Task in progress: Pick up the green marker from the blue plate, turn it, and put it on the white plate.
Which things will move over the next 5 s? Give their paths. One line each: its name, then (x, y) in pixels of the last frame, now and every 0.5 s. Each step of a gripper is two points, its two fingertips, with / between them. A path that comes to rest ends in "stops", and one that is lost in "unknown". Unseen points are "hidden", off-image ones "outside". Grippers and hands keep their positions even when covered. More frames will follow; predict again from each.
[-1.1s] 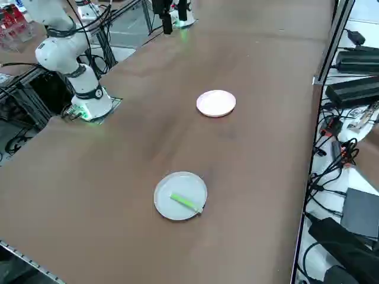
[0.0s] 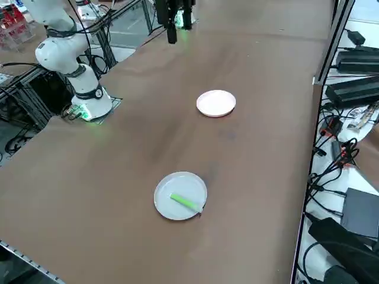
green marker: (187, 203) (187, 203) (187, 203) (187, 203) (187, 203) (187, 203) (188, 203) (189, 203) (196, 186) (208, 151) (220, 116)
gripper: (173, 44)/(188, 31) (174, 78)/(192, 63) (169, 138)/(185, 119) (168, 181)/(184, 161) (168, 206)/(181, 187) (175, 209)/(186, 194) (178, 211)/(188, 198) (184, 209)/(187, 205) (197, 197)/(199, 194) (214, 147)/(217, 144) (223, 112)/(226, 109)

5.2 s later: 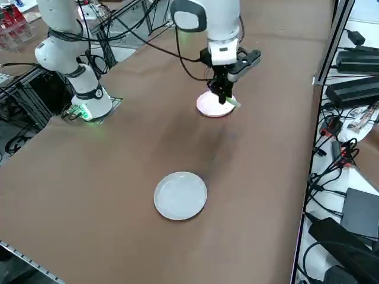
green marker: (226, 98) (225, 97) (223, 96) (219, 99) (218, 101) (218, 103) stops
gripper: (224, 103)/(227, 101) (223, 96)/(226, 95) (222, 97)/(225, 97) (218, 101)/(221, 101) (215, 105)/(218, 105) (212, 105)/(221, 107) (214, 95)/(233, 96) (216, 79)/(237, 76) (209, 81)/(228, 72) (199, 77)/(214, 63) (192, 52)/(205, 38)

